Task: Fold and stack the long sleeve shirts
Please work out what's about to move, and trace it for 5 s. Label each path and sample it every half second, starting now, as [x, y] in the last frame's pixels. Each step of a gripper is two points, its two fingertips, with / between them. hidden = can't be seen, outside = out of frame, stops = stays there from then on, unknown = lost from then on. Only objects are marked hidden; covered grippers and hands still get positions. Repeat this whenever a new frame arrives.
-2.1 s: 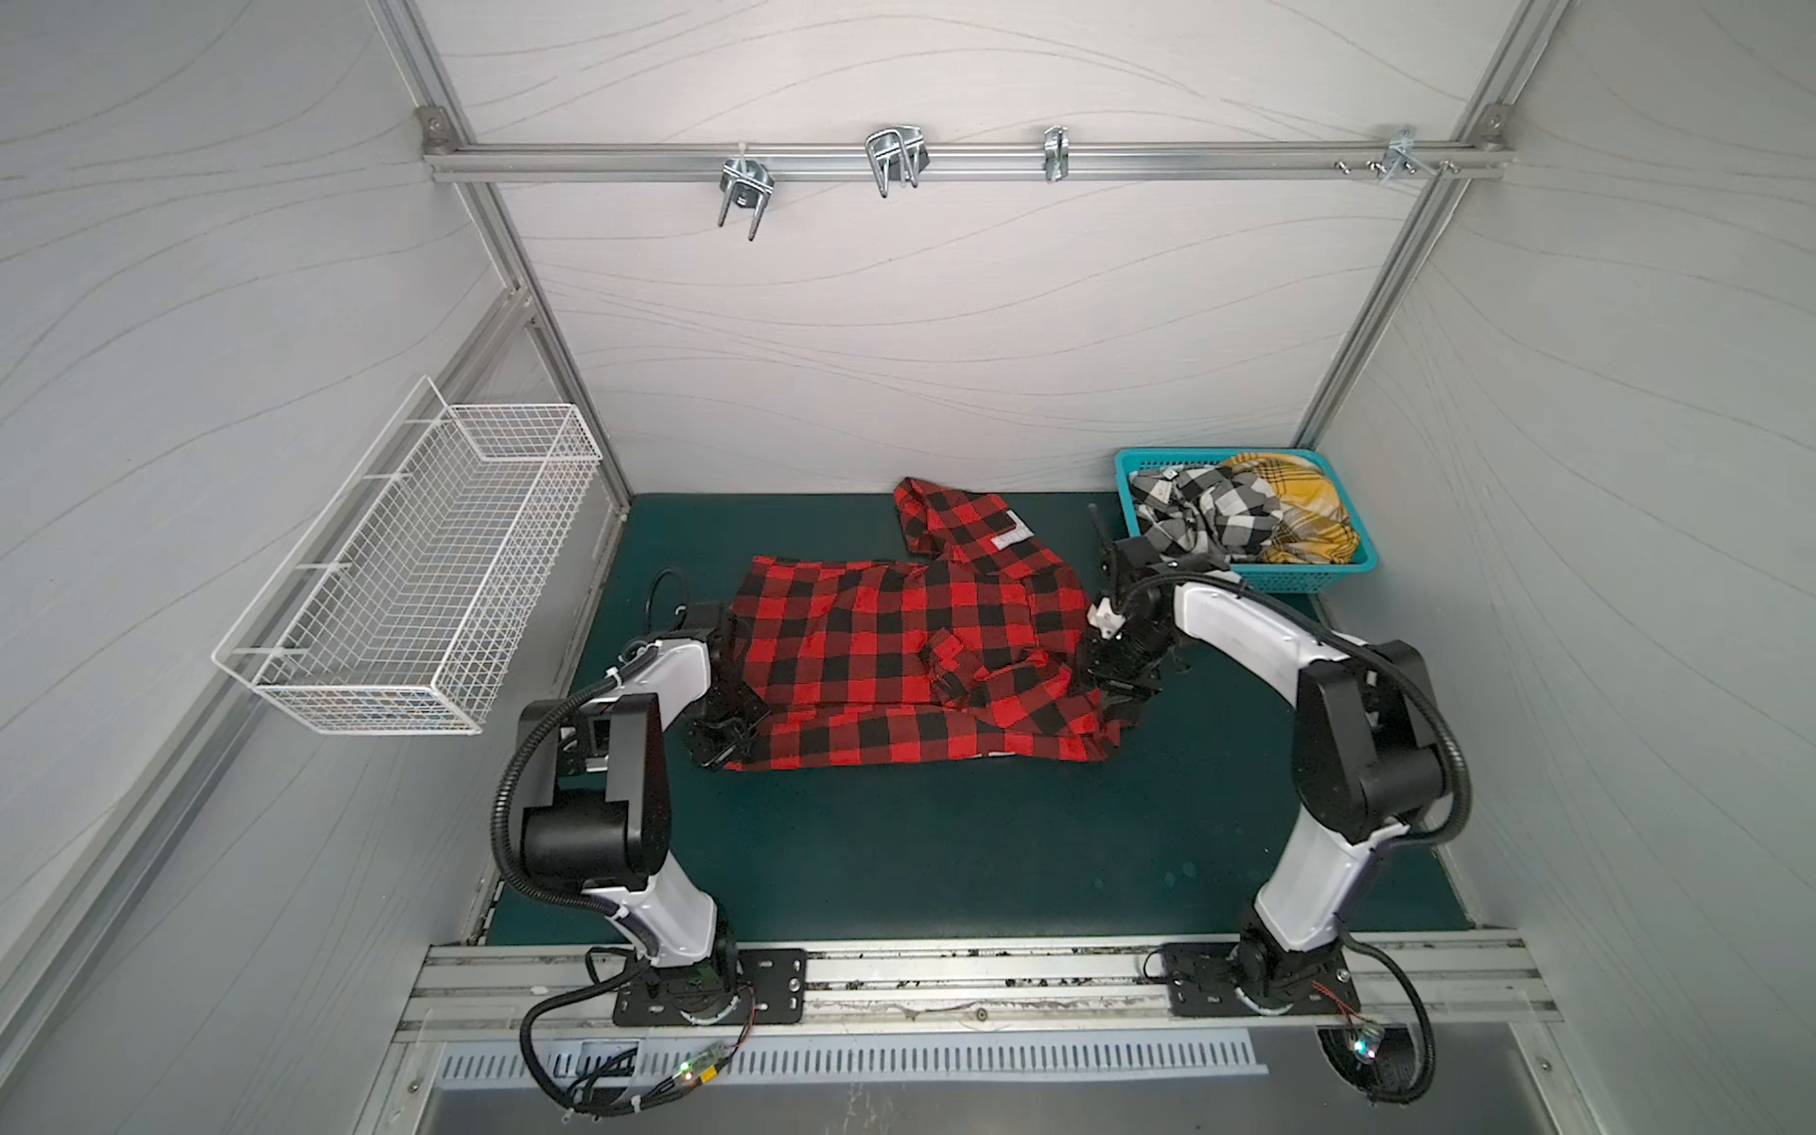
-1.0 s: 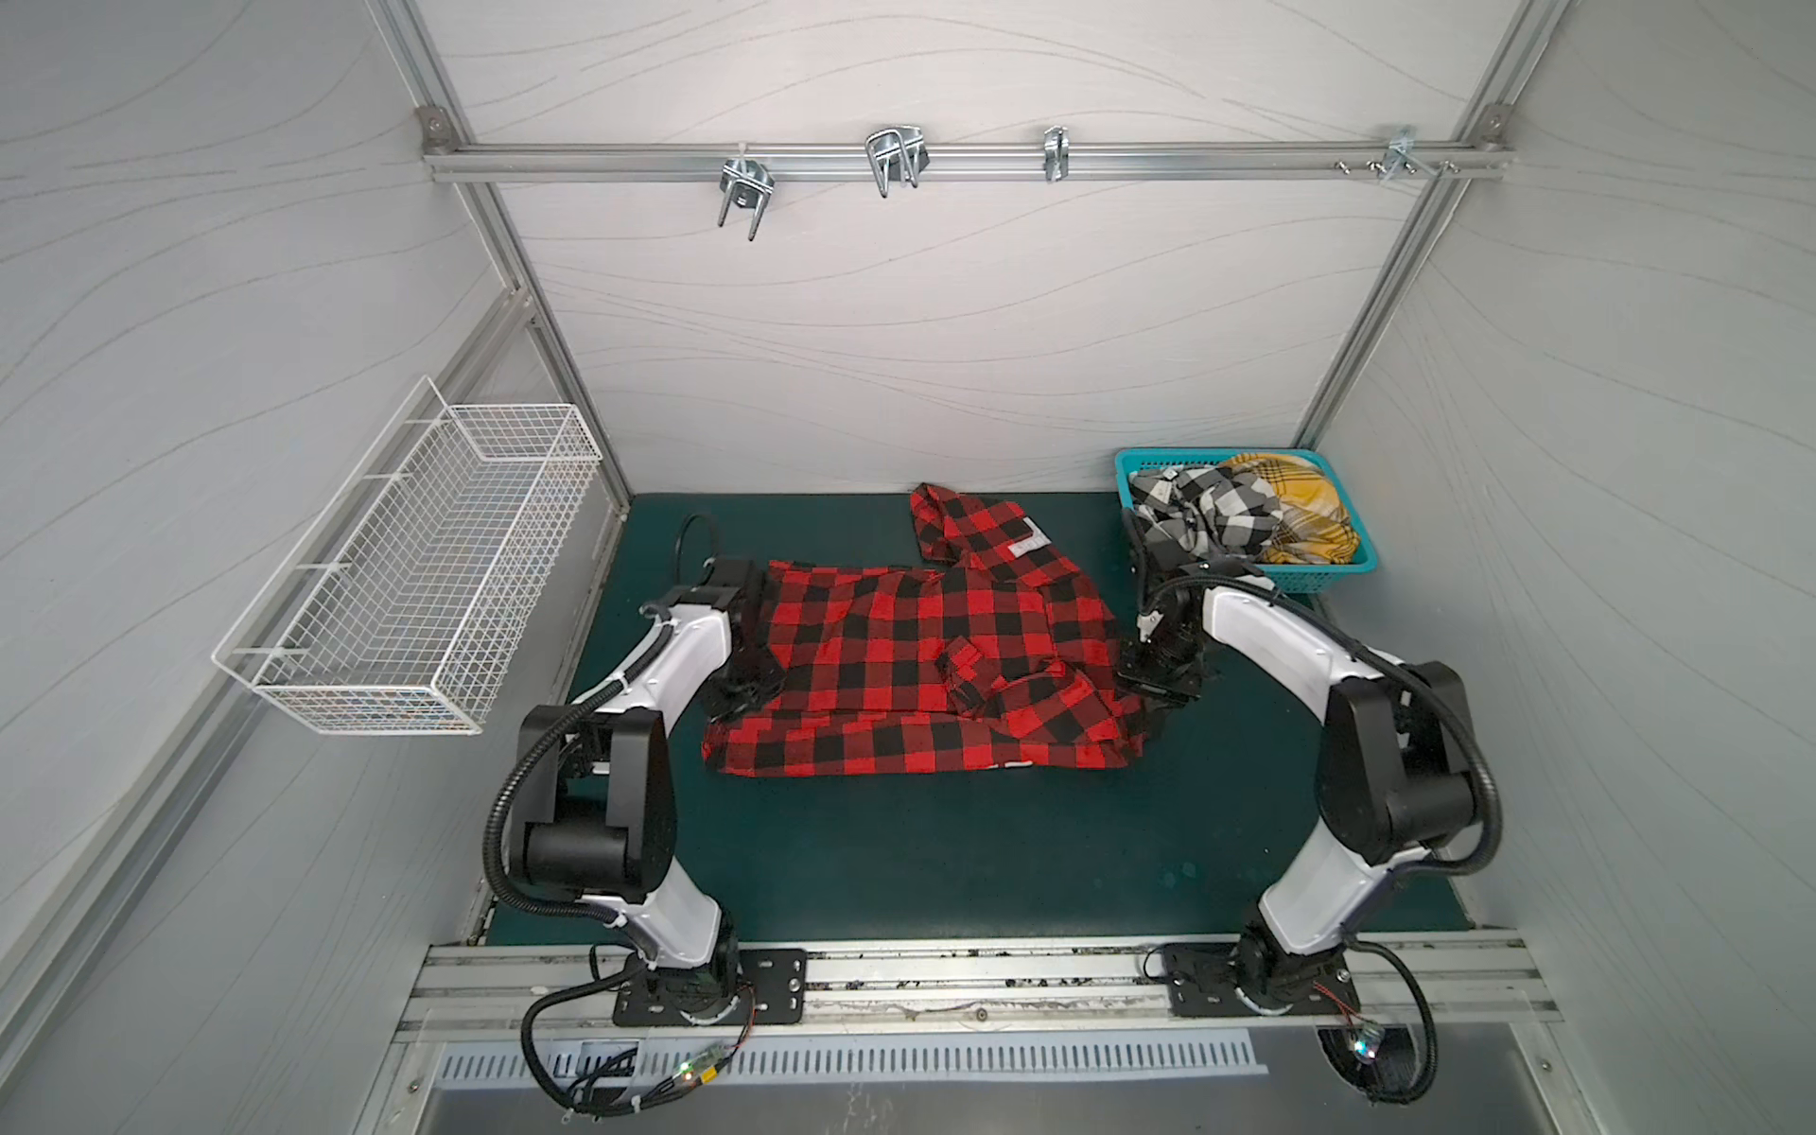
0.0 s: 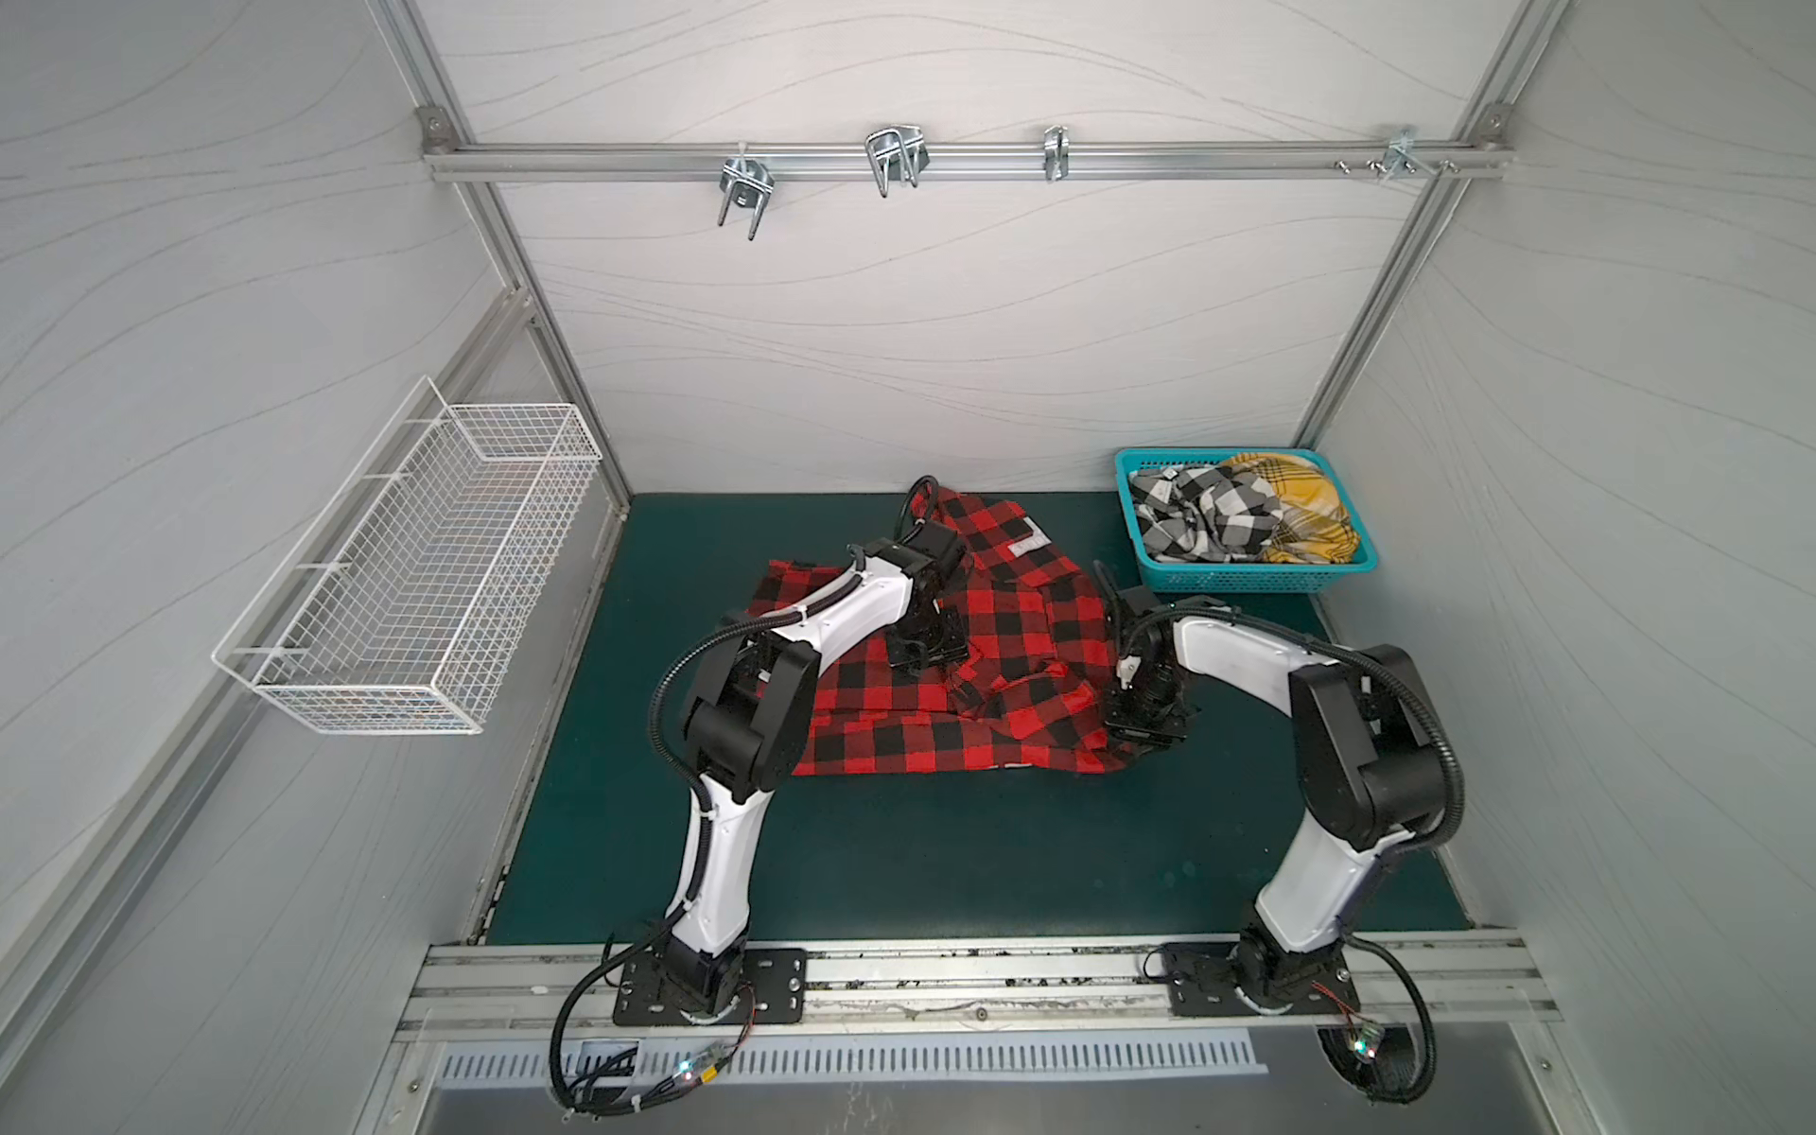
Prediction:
left gripper: [917, 672]/[956, 664] [947, 628]/[964, 621] [935, 540]/[942, 533] [913, 538]/[918, 529] [890, 578]/[894, 570] [865, 594]/[868, 586] [863, 595]/[866, 586] [865, 575]/[868, 567] [847, 599]/[851, 591] [813, 661]/[819, 652] [770, 699]/[783, 686]
right gripper: [1115, 743]/[1138, 752] [1115, 745]/[1138, 752] [1115, 746]/[1138, 752] [1110, 697]/[1134, 718] [1092, 676]/[1115, 712] [1069, 693]/[1089, 736] [1057, 697]/[1073, 741] [1062, 704]/[1077, 741] [1073, 708]/[1087, 737] [1083, 714]/[1097, 736] [1086, 724]/[1101, 745]

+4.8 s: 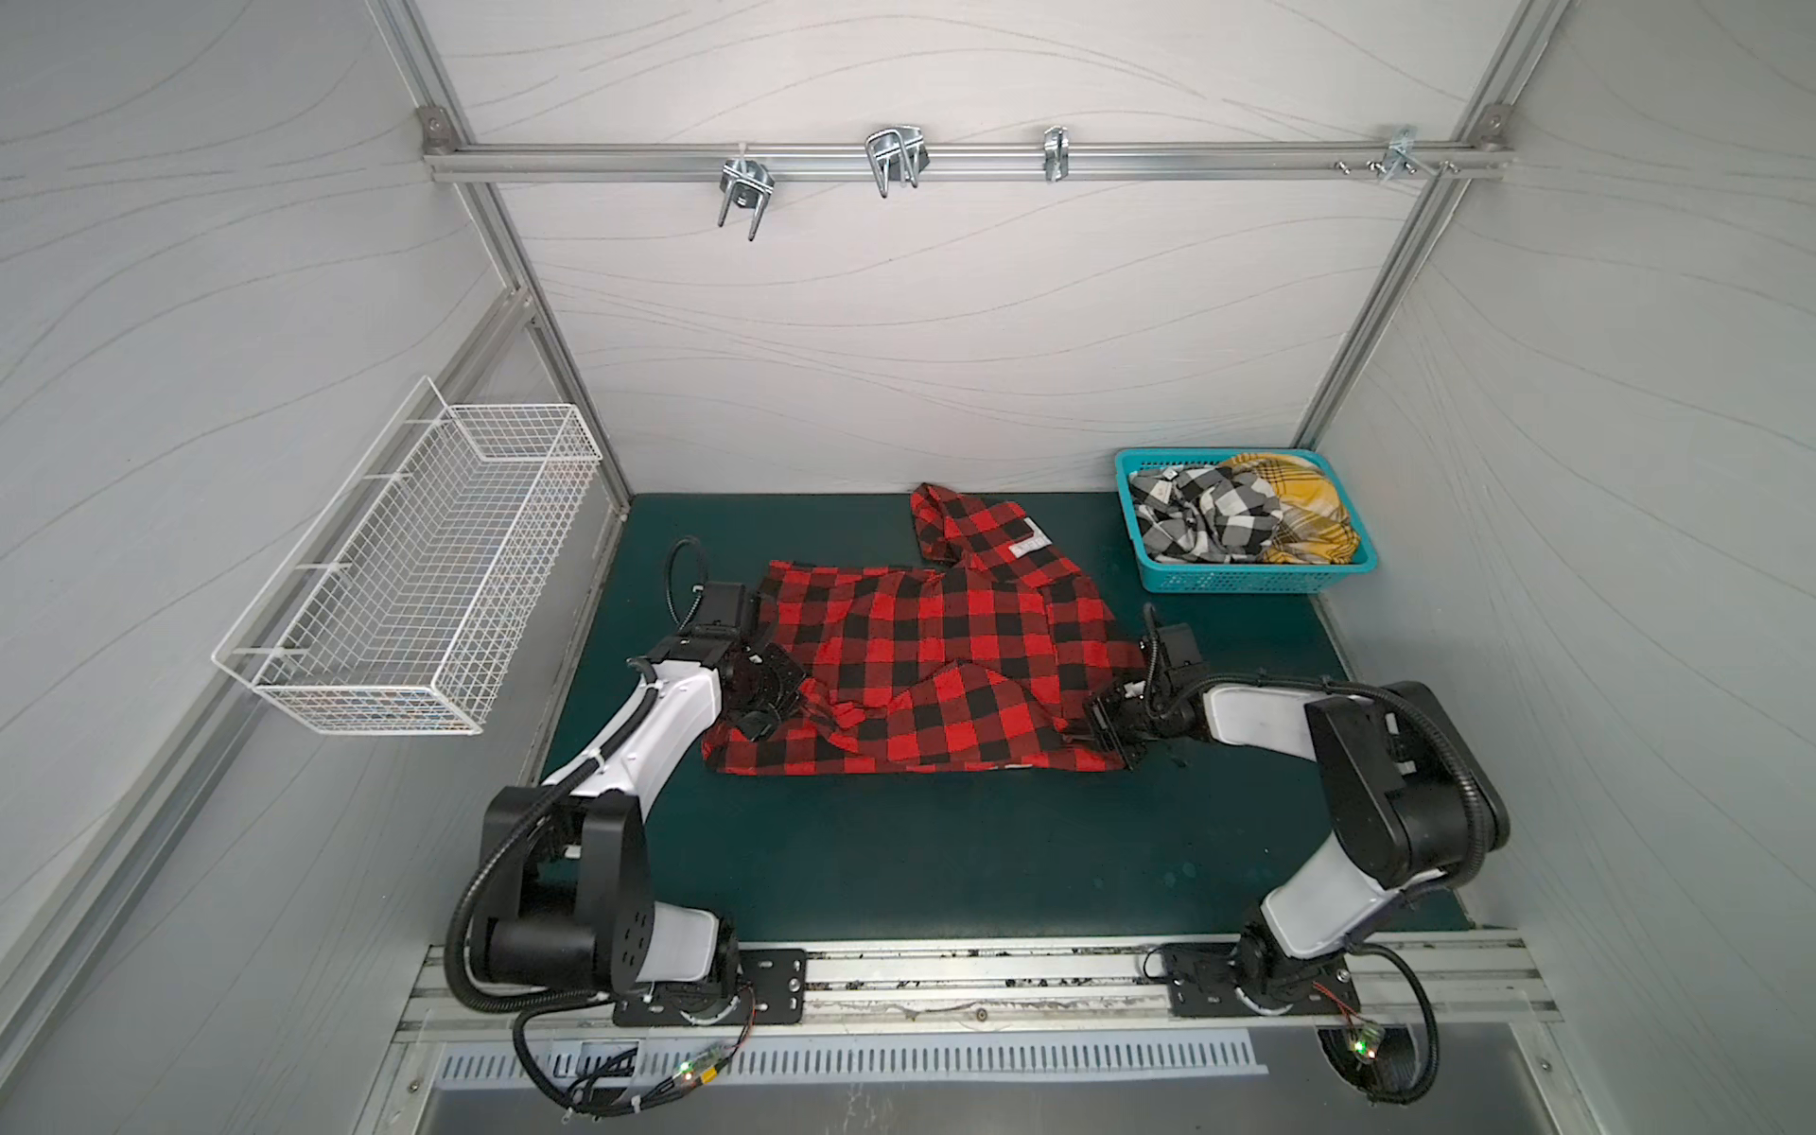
left gripper: [786, 712]/[794, 704] [752, 684]/[769, 667] [735, 752]/[755, 729] [743, 750]/[762, 733] [759, 747]/[773, 738] [764, 721]/[781, 712] [761, 674]/[786, 657] [755, 631]/[789, 609] [742, 615]/[774, 593] [754, 575]/[785, 558] [746, 605]/[777, 591]
right gripper: [1081, 726]/[1095, 746] [1093, 721]/[1107, 743] [1081, 726]/[1095, 749] [1067, 726]/[1081, 743] [1055, 726]/[1069, 736] [1050, 712]/[1067, 719] [1050, 685]/[1073, 694] [1051, 662]/[1080, 674] [1058, 664]/[1090, 676] [1058, 630]/[1093, 644] [1059, 625]/[1093, 640]

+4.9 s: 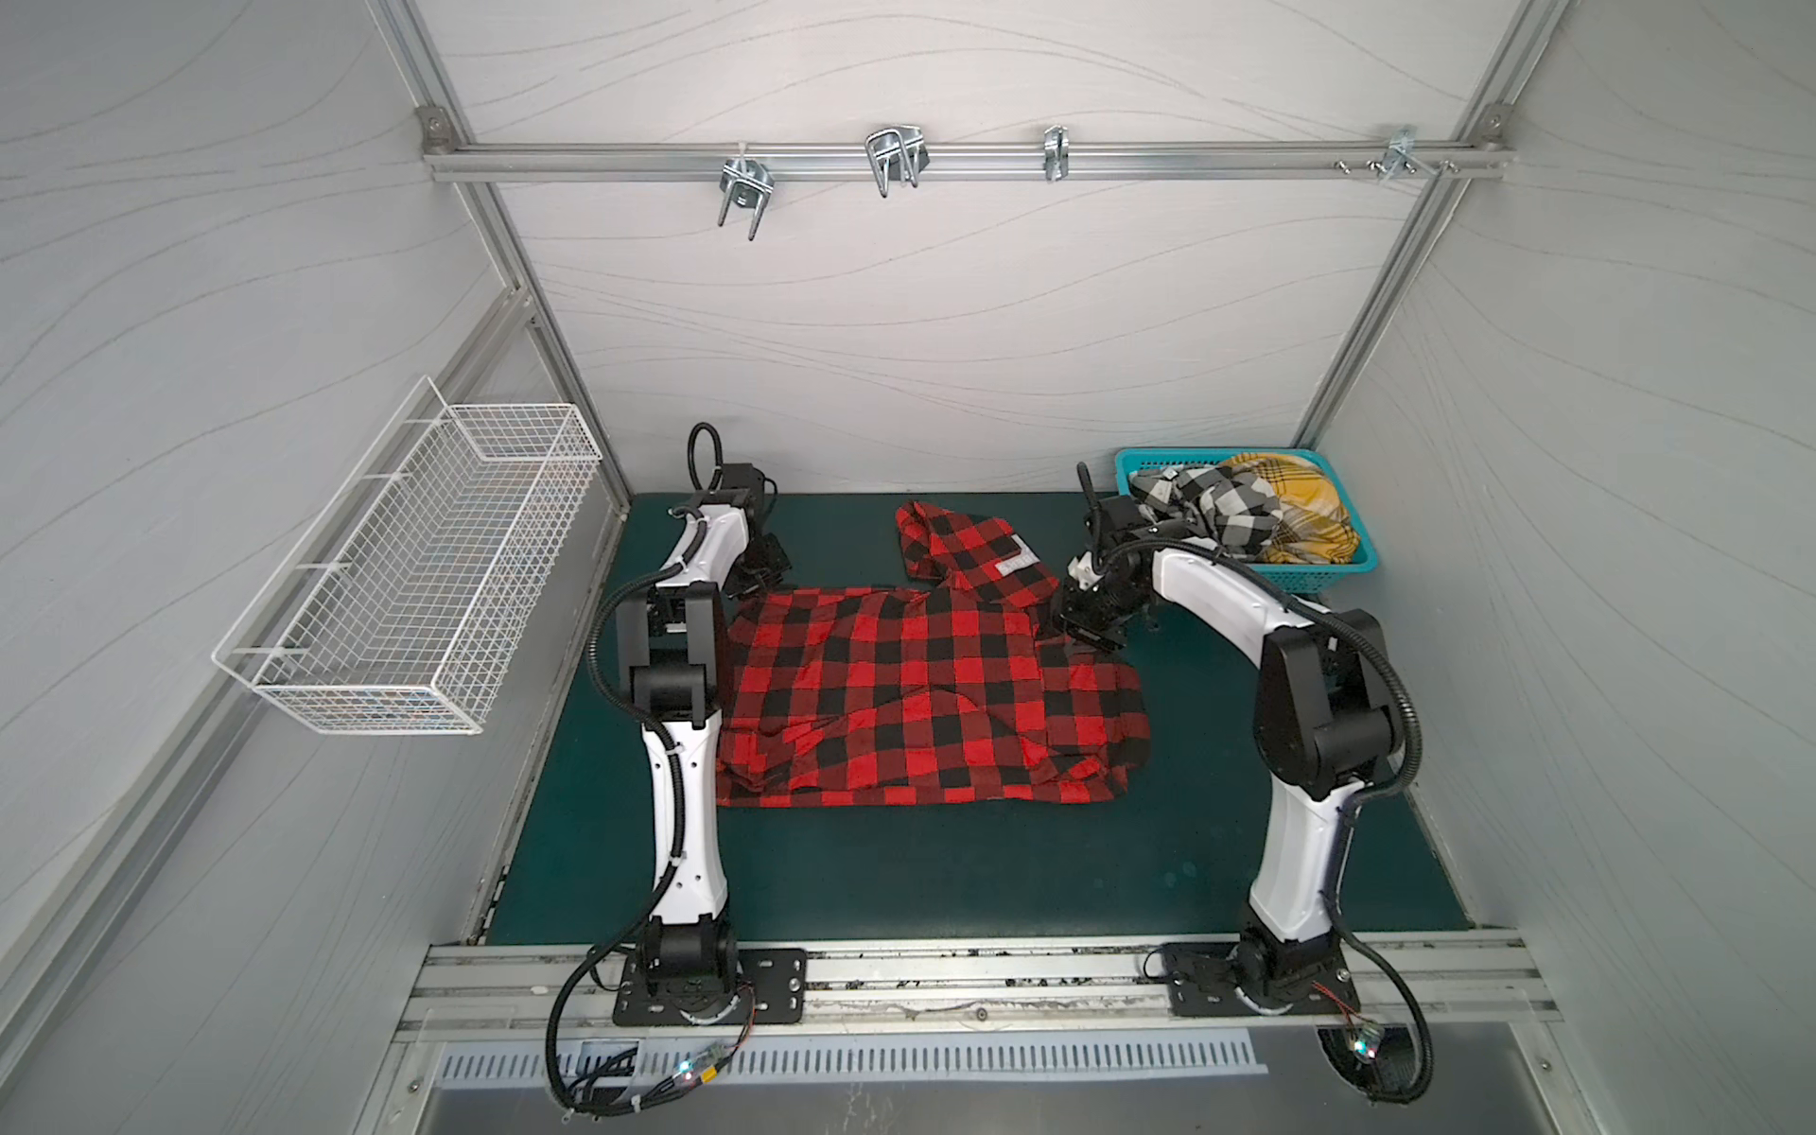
left gripper: [746, 604]/[777, 590] [746, 608]/[776, 593] [746, 610]/[775, 596] [750, 608]/[769, 600] [754, 607]/[764, 602] [750, 607]/[758, 602] [740, 612]/[749, 607] [726, 642]/[735, 636] [724, 686]/[732, 681] [701, 686]/[723, 672] [712, 693]/[743, 674]
right gripper: [1058, 630]/[1093, 644] [1063, 594]/[1096, 610] [1063, 569]/[1094, 586] [1053, 570]/[1081, 585] [1050, 574]/[1067, 585] [1047, 574]/[1059, 581] [1046, 575]/[1057, 581] [1054, 607]/[1065, 612] [1060, 662]/[1071, 667] [1059, 648]/[1084, 659] [1012, 605]/[1045, 616]

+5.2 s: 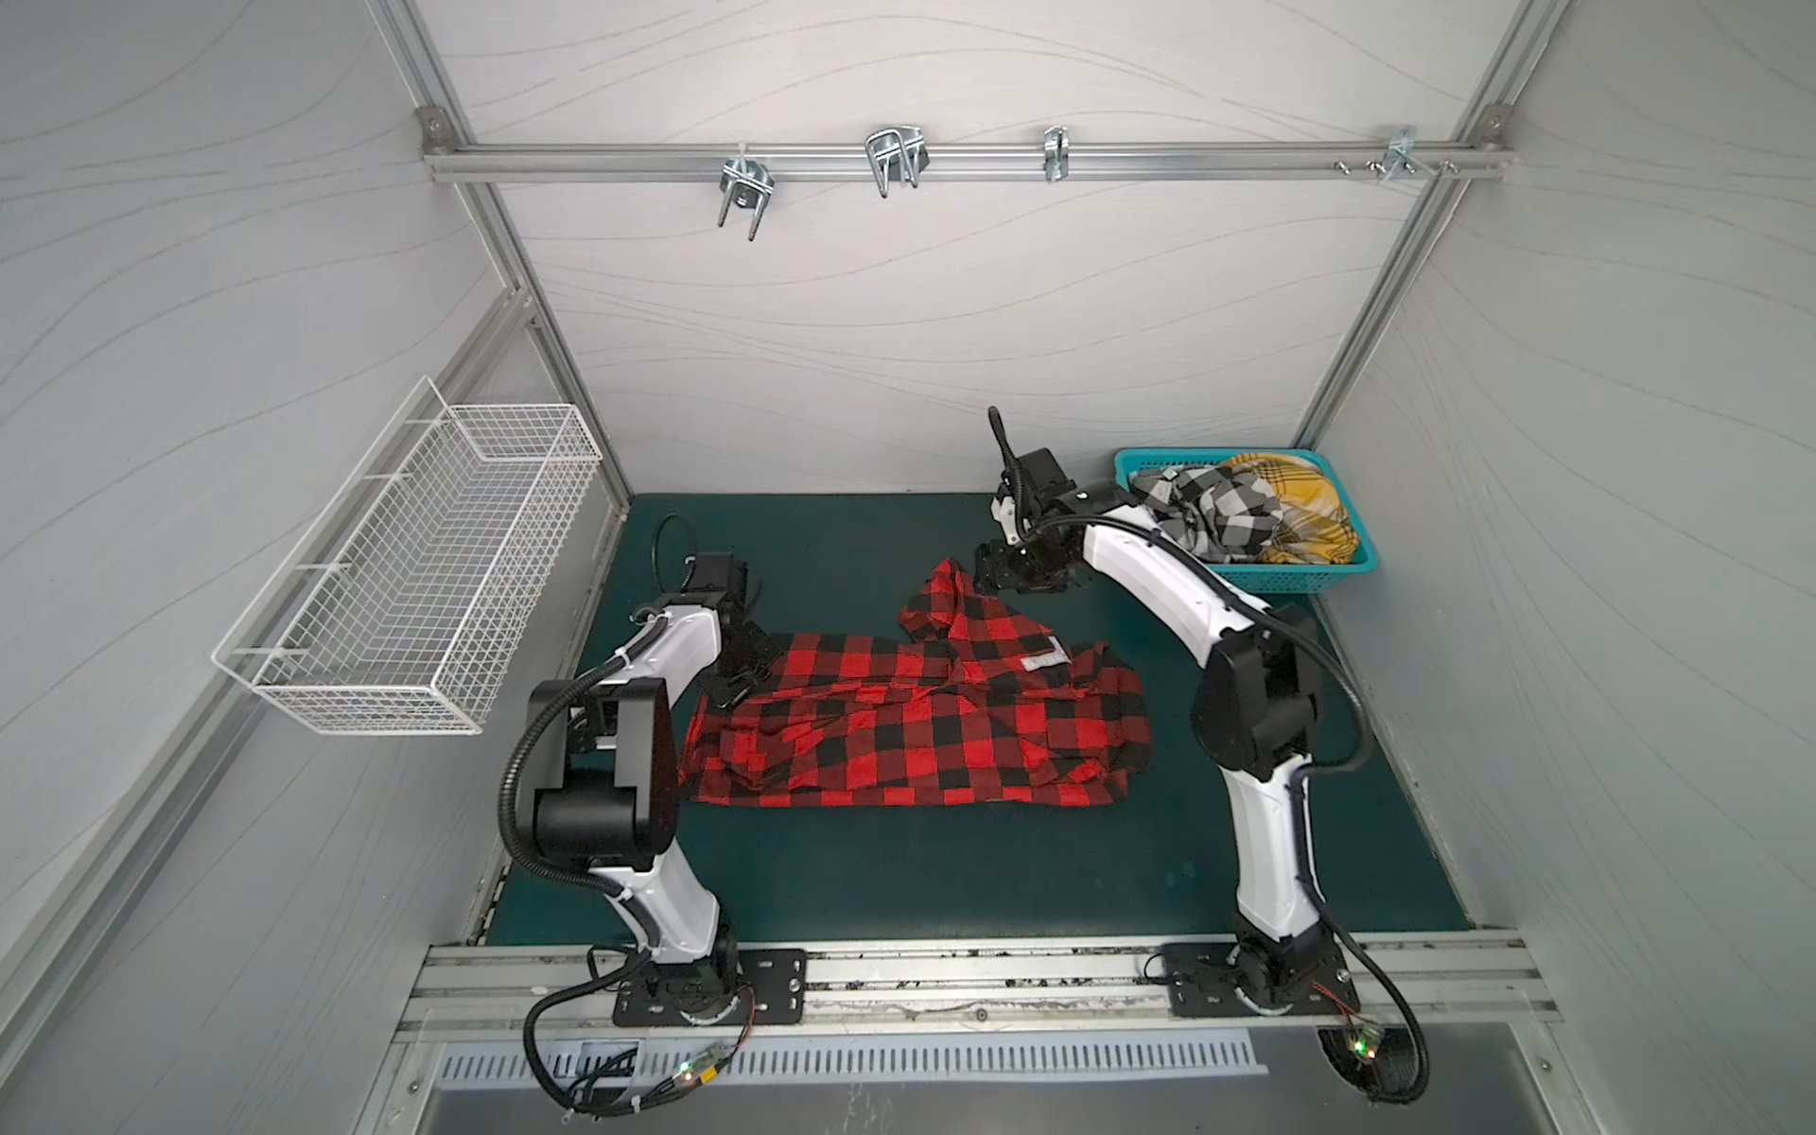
left gripper: [726, 701]/[761, 681] [732, 712]/[766, 692] [732, 712]/[766, 692] [752, 678]/[789, 657] [795, 605]/[839, 580] [863, 611]/[905, 586] [892, 603]/[917, 583] [910, 570]/[921, 561] [934, 596]/[942, 587] [886, 666]/[901, 657] [890, 656]/[930, 644]
right gripper: [982, 585]/[1016, 593] [973, 585]/[1007, 599] [973, 593]/[1007, 607] [986, 603]/[1021, 614] [1009, 599]/[1043, 611] [1027, 638]/[1060, 650] [1038, 641]/[1069, 652] [1051, 652]/[1082, 664] [1070, 661]/[1101, 681] [1051, 686]/[1082, 706] [1056, 684]/[1087, 707]

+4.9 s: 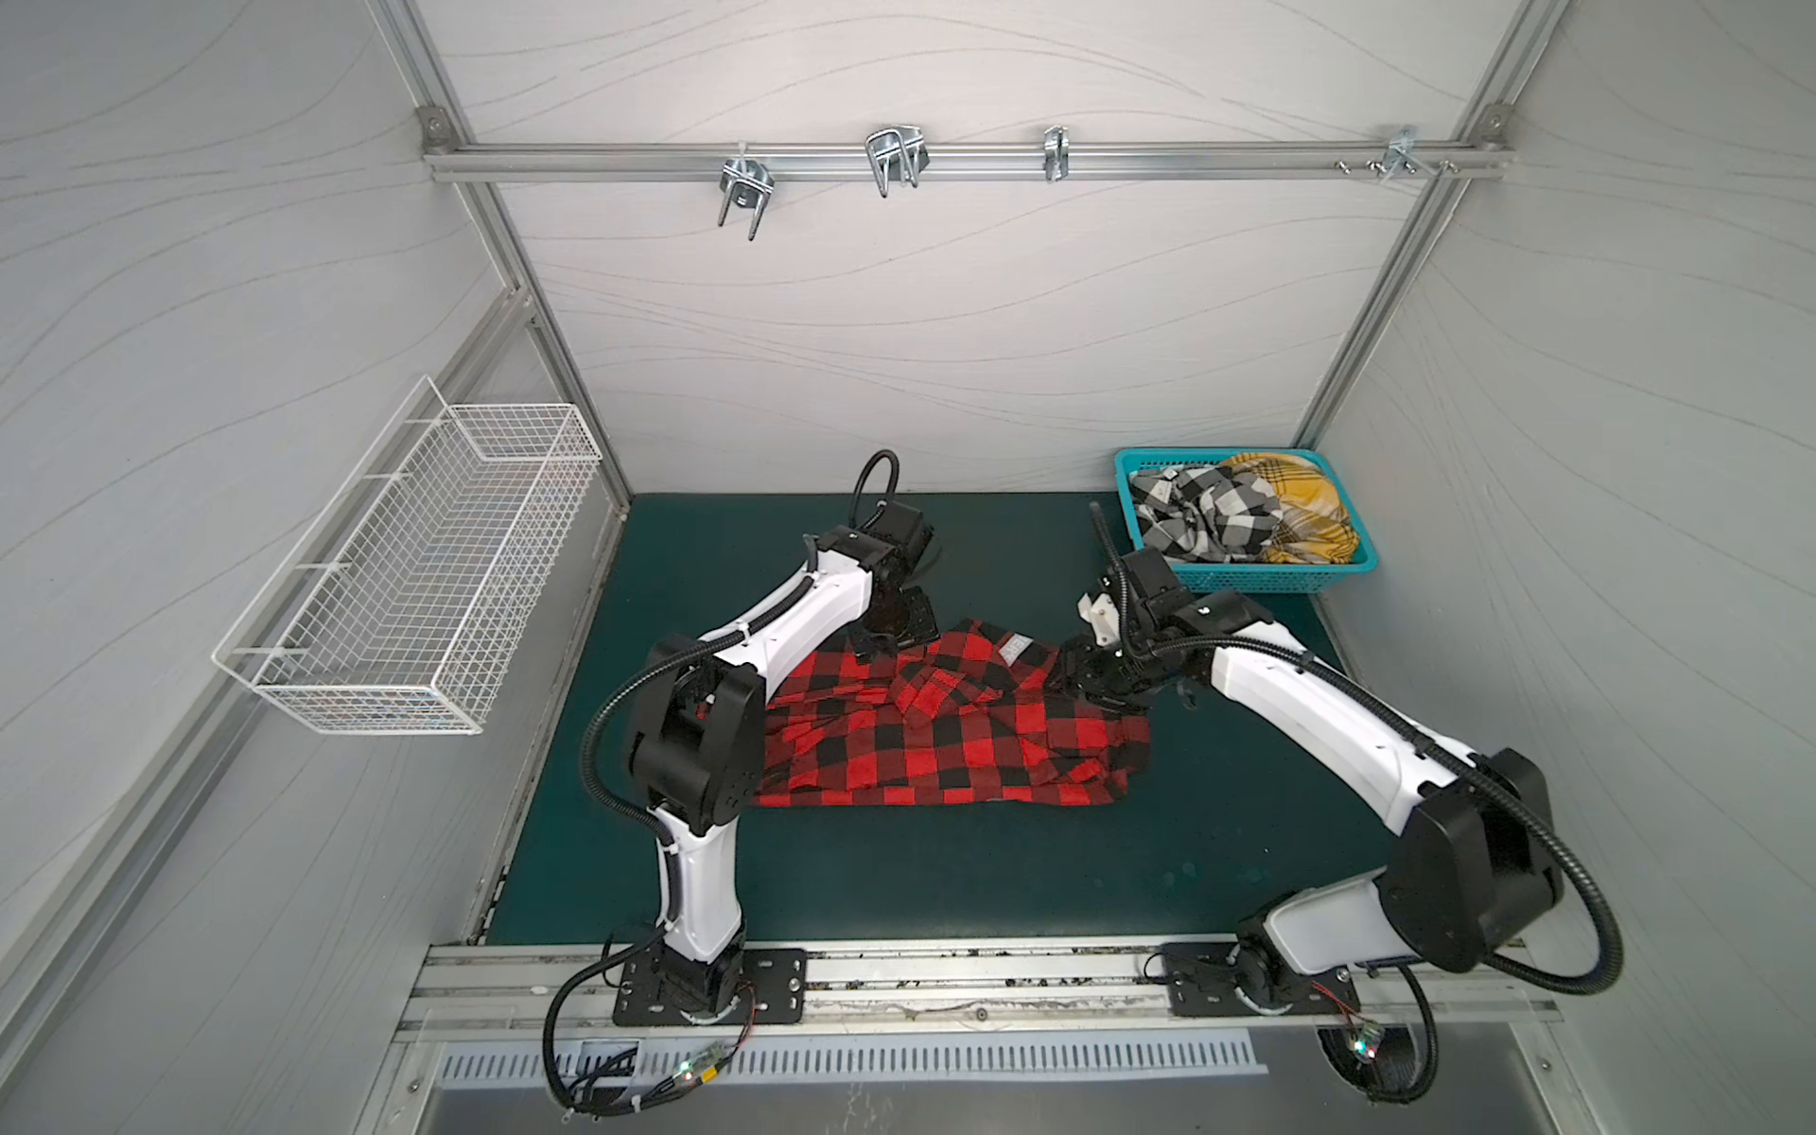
left gripper: [891, 653]/[931, 641] [888, 670]/[928, 655] [894, 670]/[919, 661] [897, 646]/[912, 639] [899, 586]/[907, 578] [899, 562]/[905, 553] [908, 538]/[914, 529] [915, 529]/[920, 520] [916, 540]/[922, 531] [823, 606]/[831, 597] [789, 685]/[797, 676]
right gripper: [1056, 681]/[1087, 704] [1058, 695]/[1090, 718] [1058, 695]/[1090, 718] [1063, 688]/[1094, 712] [1074, 671]/[1105, 696] [1031, 695]/[1060, 720] [980, 708]/[1007, 732] [969, 710]/[994, 733] [970, 721]/[996, 744] [970, 746]/[998, 769] [957, 768]/[985, 793]

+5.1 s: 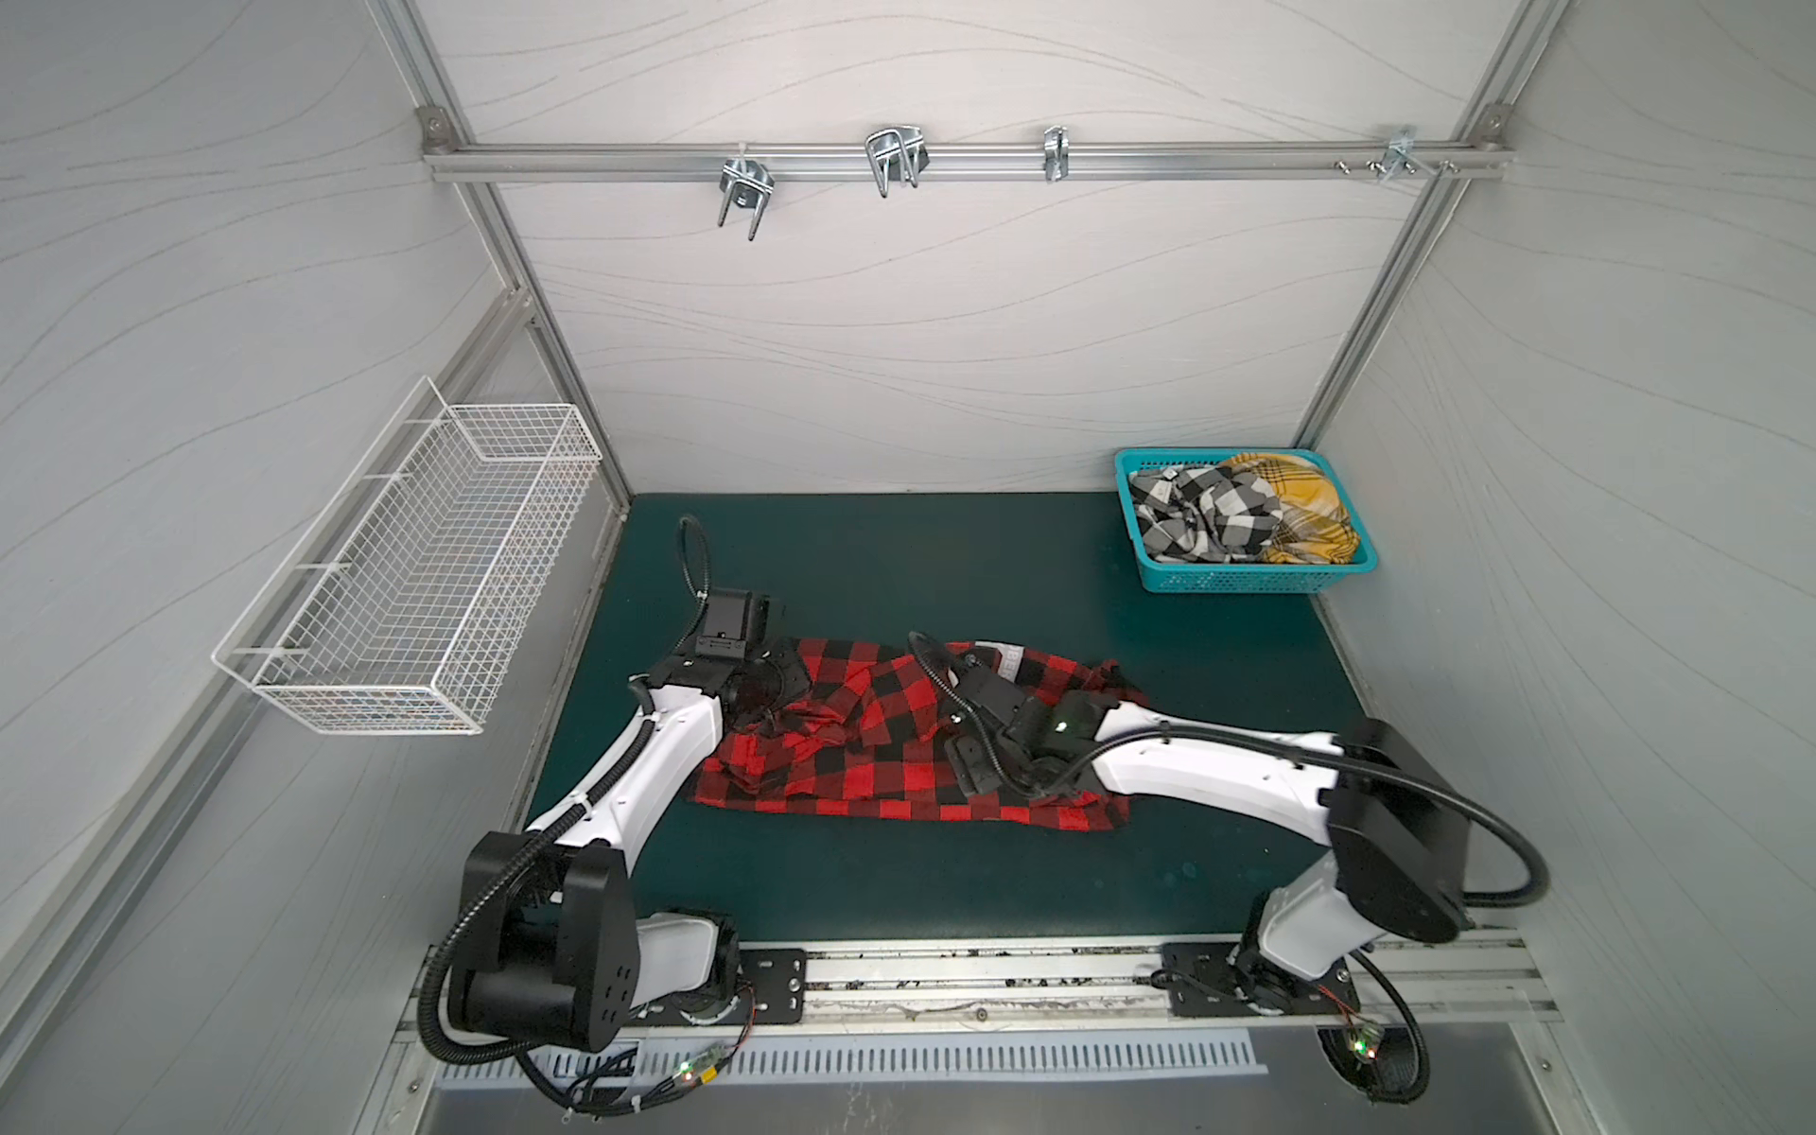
left gripper: [786, 701]/[794, 692] [764, 751]/[790, 721] [765, 753]/[792, 724] [785, 674]/[798, 661] [789, 645]/[798, 636] [780, 640]/[788, 631] [760, 665]/[777, 653] [738, 698]/[766, 681] [746, 682]/[777, 669] [772, 706]/[789, 697] [831, 738]/[846, 726]
right gripper: [953, 772]/[982, 797] [998, 705]/[1026, 726] [1007, 687]/[1040, 711] [993, 695]/[1027, 714] [974, 702]/[1008, 720] [975, 715]/[1007, 730] [974, 730]/[1006, 745] [970, 746]/[1004, 760] [1026, 780]/[1058, 797] [1041, 782]/[1065, 789] [1030, 607]/[1047, 619]

